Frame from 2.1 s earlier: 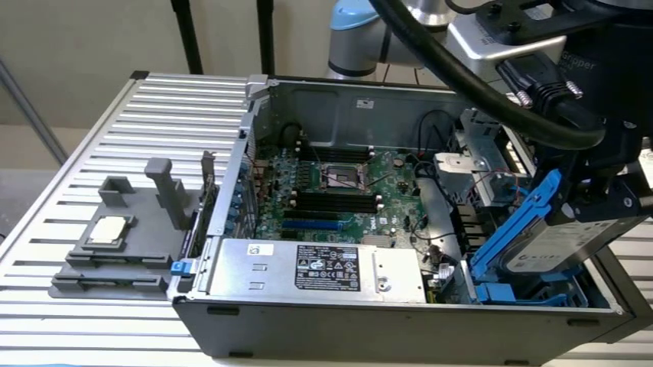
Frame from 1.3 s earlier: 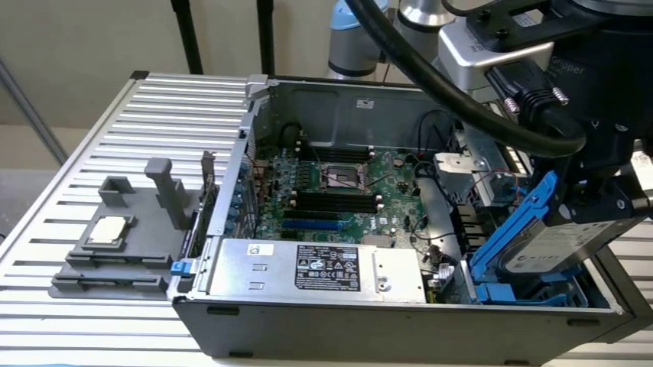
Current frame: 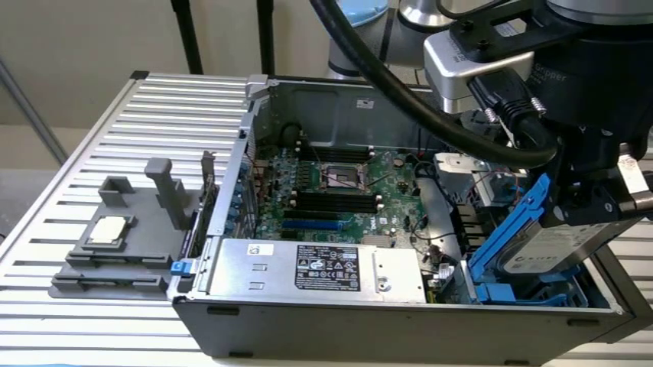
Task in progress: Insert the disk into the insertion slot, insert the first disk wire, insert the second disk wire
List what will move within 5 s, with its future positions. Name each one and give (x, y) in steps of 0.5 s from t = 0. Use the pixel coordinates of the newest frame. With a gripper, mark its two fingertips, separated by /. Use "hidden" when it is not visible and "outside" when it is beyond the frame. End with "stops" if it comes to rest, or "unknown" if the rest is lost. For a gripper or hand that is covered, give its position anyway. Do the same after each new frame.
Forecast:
gripper: (539, 197)/(553, 220) (539, 198)/(553, 220) (538, 198)/(552, 221) (536, 199)/(550, 221) (534, 200)/(548, 222) (531, 201)/(545, 223) (531, 203)/(544, 225) (530, 204)/(543, 226) stops

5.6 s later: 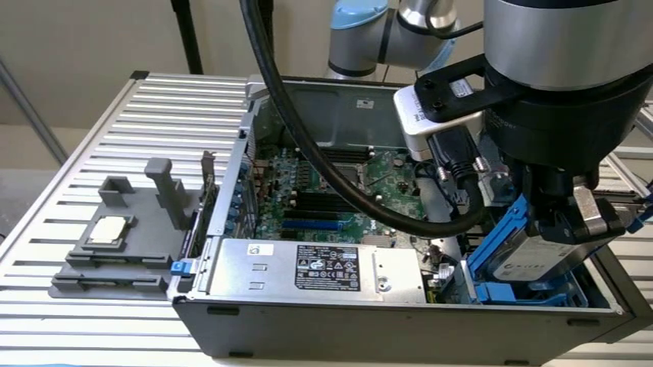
hard disk in blue caddy: (547, 246) (546, 246) (545, 247) (533, 257) (502, 283) stops
gripper: (527, 206)/(539, 228) (524, 207)/(536, 228) (521, 206)/(533, 229) (520, 206)/(532, 228) (517, 200)/(535, 234) (514, 194)/(538, 239) (523, 194)/(548, 239) (532, 196)/(557, 241) (537, 197)/(562, 241) (544, 196)/(569, 241) (547, 196)/(572, 241)

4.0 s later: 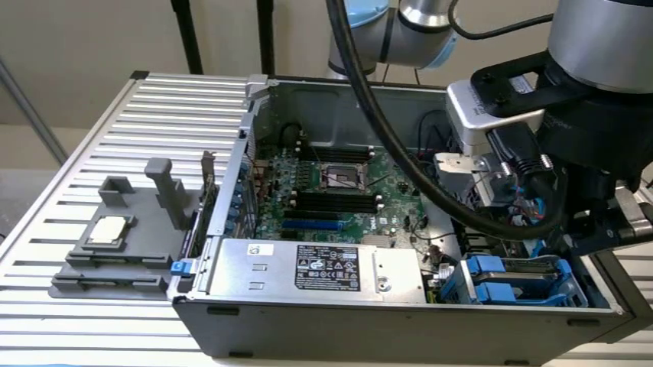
gripper: (537, 197)/(562, 241) (544, 196)/(569, 241) (547, 196)/(572, 241) (547, 196)/(572, 241) (547, 196)/(572, 241) (548, 196)/(573, 241) (560, 199)/(586, 243) (575, 205)/(602, 248) (581, 215)/(603, 249) (582, 226)/(591, 239) (576, 231)/(577, 233)

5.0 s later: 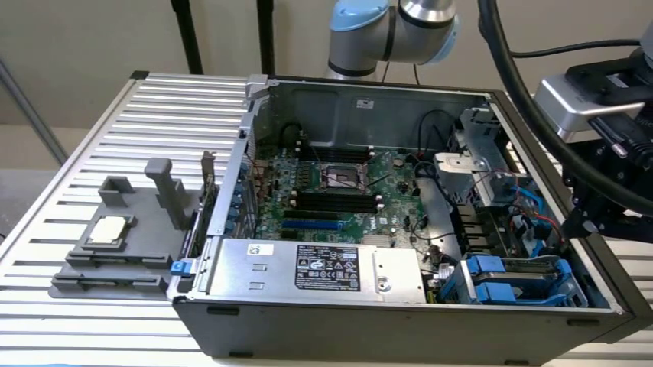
gripper: (576, 231)/(577, 233) (569, 233)/(570, 235) (574, 235)/(575, 237) (569, 236)/(570, 238) (560, 234)/(561, 236) (547, 228)/(548, 230) (537, 226)/(542, 235) (533, 227)/(538, 236) (535, 233)/(540, 242) (539, 242)/(544, 251) (545, 247)/(550, 257)

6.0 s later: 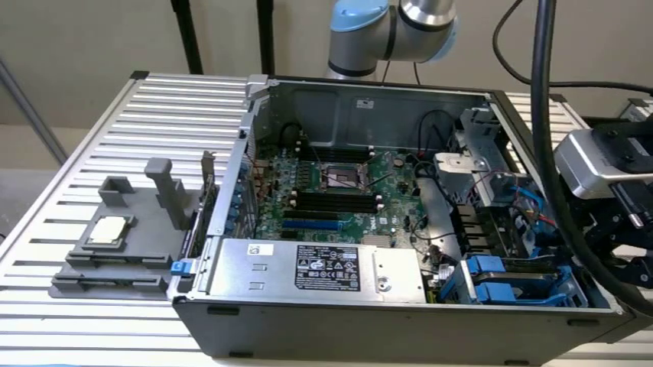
gripper: (556, 245)/(565, 262) (558, 248)/(566, 266) (555, 249)/(564, 267) (555, 249)/(564, 266) (555, 249)/(563, 265) (556, 252)/(560, 261) (544, 253)/(547, 259) (534, 253)/(537, 259) stops

